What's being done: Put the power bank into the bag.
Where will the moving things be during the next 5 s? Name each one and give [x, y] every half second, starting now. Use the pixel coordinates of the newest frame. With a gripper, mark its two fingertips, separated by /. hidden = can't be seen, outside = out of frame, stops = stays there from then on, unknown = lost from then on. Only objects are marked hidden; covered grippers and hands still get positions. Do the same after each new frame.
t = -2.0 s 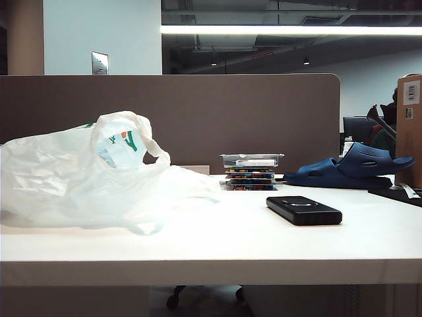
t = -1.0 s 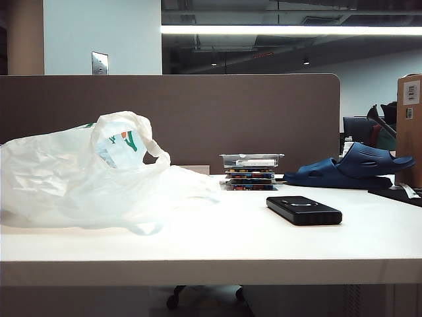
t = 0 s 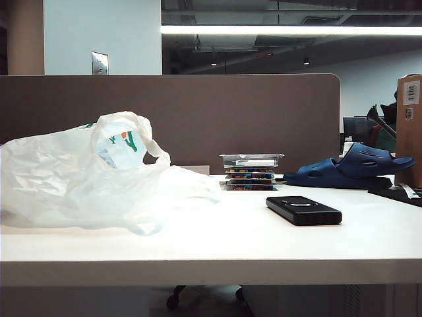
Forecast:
robot's right gripper: outside outside outside [289, 39]/[324, 47] [271, 107]/[316, 116] [265, 145]/[311, 152] [268, 177]/[314, 181] [269, 192]/[316, 195] [270, 204]/[317, 205] [272, 212]/[320, 214] [280, 213]/[318, 214]

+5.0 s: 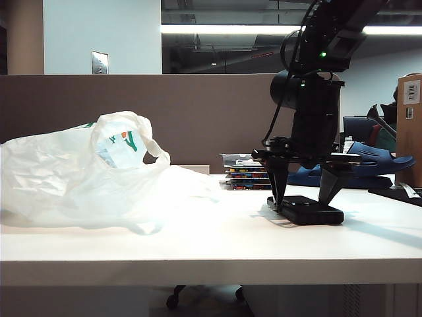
black power bank: [305, 210] [309, 205] [307, 189] [297, 184] [290, 182] [289, 182] [286, 182] [276, 174] [260, 152] [239, 146] [230, 141]
white plastic bag: [99, 178] [99, 178] [99, 178] [99, 178] [99, 179] [98, 181] [98, 180] [97, 180] [95, 179] [123, 170] [162, 163]
robot's left gripper: outside outside outside [125, 60]/[143, 59] [122, 98]/[140, 114] [126, 120]/[143, 137] [146, 117]/[162, 135] [130, 126]/[143, 148] [125, 133]/[127, 135] [149, 113]/[150, 114] [173, 93]/[174, 94]
robot's right gripper: [280, 213]/[318, 214] [280, 212]/[318, 213] [280, 188]/[317, 191] [266, 181]/[303, 189] [263, 179]/[300, 188] [260, 178]/[297, 188] [260, 178]/[296, 188] [254, 174]/[290, 187] [242, 148]/[277, 164] [212, 137]/[246, 157] [205, 130]/[237, 152]

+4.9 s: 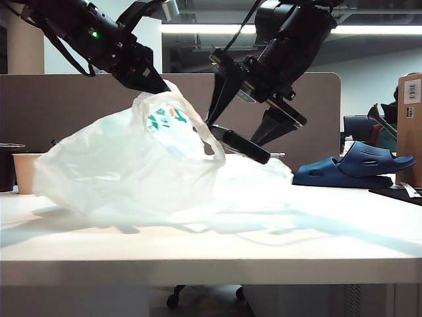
black power bank: [233, 142] [221, 136] [216, 146] [208, 194] [201, 206] [201, 208] [202, 209] [202, 208] [205, 197] [215, 205] [216, 206]
white plastic bag: [159, 164] [177, 158] [201, 160] [162, 167] [158, 174] [159, 174] [160, 173] [161, 172] [163, 158] [171, 160] [178, 168]
robot's left gripper: [171, 94]/[172, 95] [183, 78]/[184, 79] [194, 63]/[195, 63] [194, 78]/[195, 78] [195, 103]/[196, 103] [195, 103]/[196, 103] [182, 111]/[184, 112] [170, 109]/[171, 110] [173, 92]/[175, 92] [185, 67]/[193, 65] [174, 43]/[194, 37]
robot's right gripper: [206, 132]/[238, 153] [195, 122]/[226, 148] [188, 133]/[217, 155] [186, 180]/[216, 197] [172, 186]/[201, 202] [171, 190]/[208, 210] [171, 174]/[211, 197] [200, 165]/[243, 183] [231, 130]/[274, 141] [253, 139]/[296, 145] [276, 142]/[319, 144]

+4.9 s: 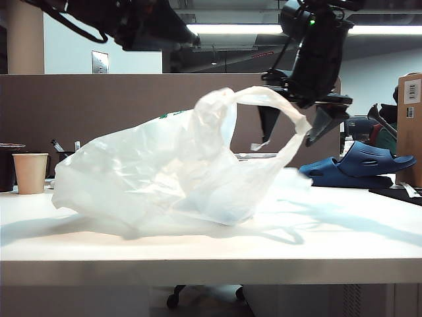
robot's left gripper: [182, 49]/[199, 41] [110, 20]/[139, 28] outside outside outside outside outside outside outside outside outside
robot's right gripper: [265, 145]/[308, 147] [320, 112]/[336, 112] [368, 67]/[369, 67] outside outside outside outside outside outside outside outside

